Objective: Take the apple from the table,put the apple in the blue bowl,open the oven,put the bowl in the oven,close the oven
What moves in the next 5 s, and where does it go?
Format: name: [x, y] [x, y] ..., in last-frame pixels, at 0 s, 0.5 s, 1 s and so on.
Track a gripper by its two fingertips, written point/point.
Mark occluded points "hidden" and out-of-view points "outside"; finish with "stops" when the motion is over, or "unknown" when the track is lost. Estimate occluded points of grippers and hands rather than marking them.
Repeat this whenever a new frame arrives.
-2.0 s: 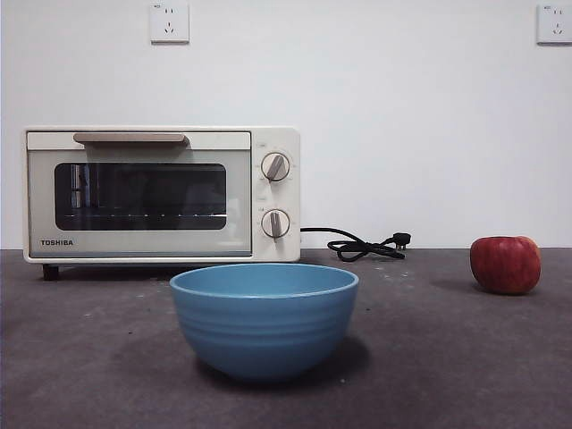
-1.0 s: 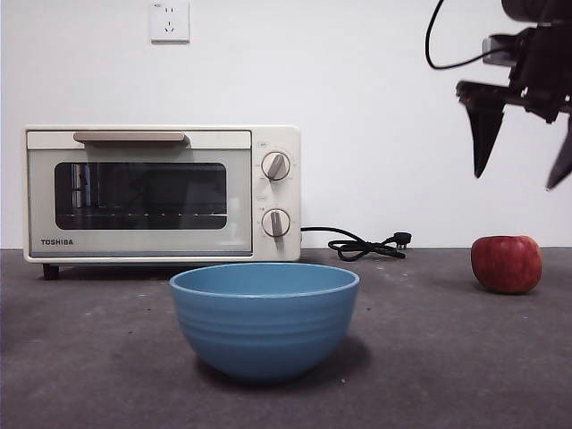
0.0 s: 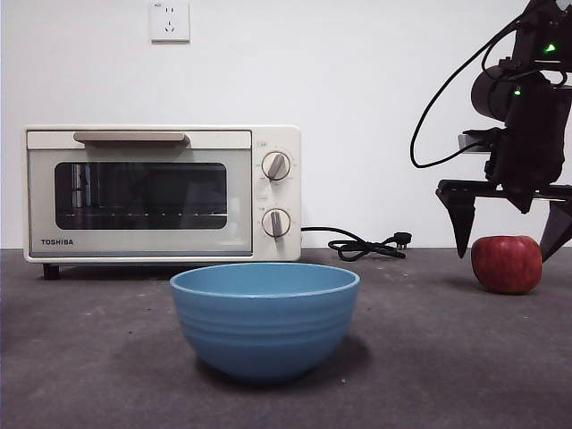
red apple: [506, 265] [506, 264] [520, 261] [435, 181] [287, 242] [258, 261] [272, 288] [270, 300] [266, 307] stops
left gripper: outside outside outside outside outside outside outside outside outside [3, 119]/[6, 114] [76, 73]/[81, 70]
right gripper: [461, 258]/[539, 264] [469, 262]/[537, 265] [481, 261]/[552, 260] [394, 181]/[468, 178] [232, 240]/[329, 235] [197, 265]/[299, 254] [212, 293]/[311, 276] [211, 303]/[309, 290] [205, 246]/[308, 246] [332, 72]/[375, 85] [540, 62]/[549, 66]

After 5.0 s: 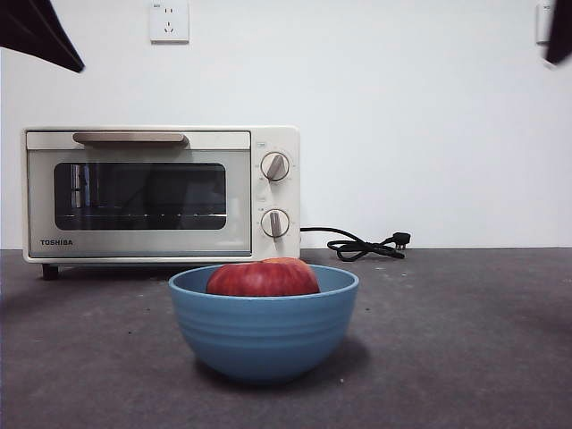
oven door with glass window: [139, 194] [139, 194] [139, 194] [135, 195] [129, 204] [122, 224] [118, 253] [116, 265] stops
left gripper: [80, 72]/[84, 68] [122, 116]/[125, 112] [124, 134]/[128, 131] [113, 140]/[118, 138] [94, 167]/[99, 164] [82, 213]/[88, 210] [86, 258]/[92, 255] [64, 193]/[72, 190] outside outside outside
right gripper: [549, 63]/[556, 65] outside outside outside outside outside outside [453, 132]/[473, 152] [377, 182]/[430, 199] [330, 260]/[389, 273] [333, 290]/[355, 293]

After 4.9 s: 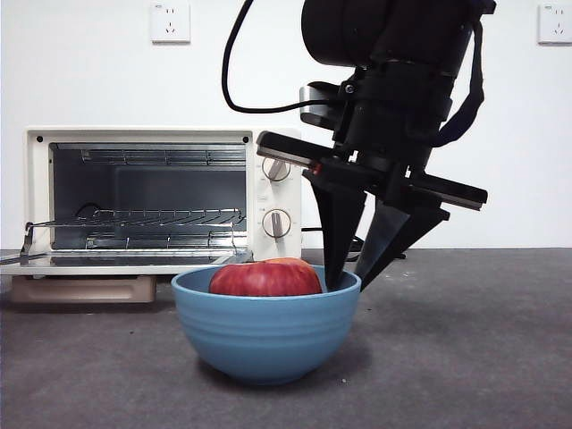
red apple: [264, 308] [268, 302] [234, 209] [174, 177] [175, 172] [190, 182] [191, 185] [192, 189] [188, 189] [193, 189] [193, 189]
blue bowl: [265, 322] [268, 314] [236, 222] [174, 187] [174, 180] [186, 188] [187, 191] stops
right gripper: [332, 290]/[357, 294] [340, 287]/[349, 287] [308, 197]/[314, 198] [233, 173]/[238, 177] [222, 173]/[226, 177] [231, 183]/[234, 187] [230, 186]/[234, 189] [226, 184]/[237, 189] [219, 177]/[248, 188] [226, 123]/[257, 132] [220, 76]/[254, 76]

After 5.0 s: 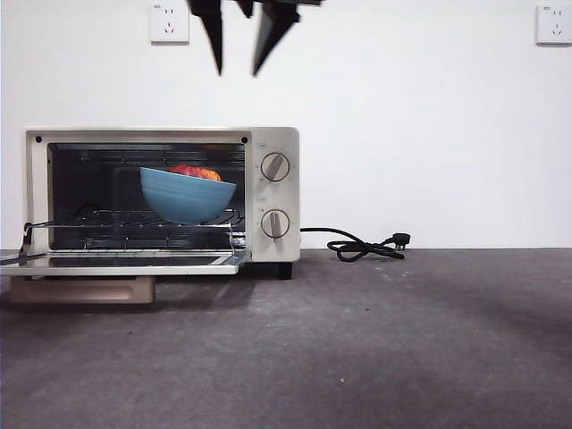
red apple: [193, 189] [193, 189] [193, 189] [193, 189] [193, 189] [193, 189] [193, 189] [195, 184] [199, 176] hidden hidden
blue bowl: [188, 196] [188, 196] [188, 196] [188, 196] [188, 196] [188, 196] [188, 196] [190, 191] [194, 183] [199, 181] [202, 185]
oven door with glass window: [116, 265] [116, 265] [116, 265] [116, 265] [116, 265] [116, 265] [116, 265] [117, 254] [123, 221] [130, 199] [138, 194]

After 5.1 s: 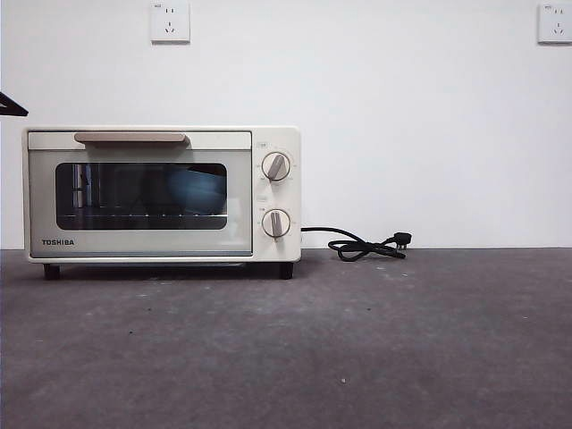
left gripper: [25, 115]/[28, 113] [26, 27]/[30, 23] outside outside outside outside outside outside outside outside outside

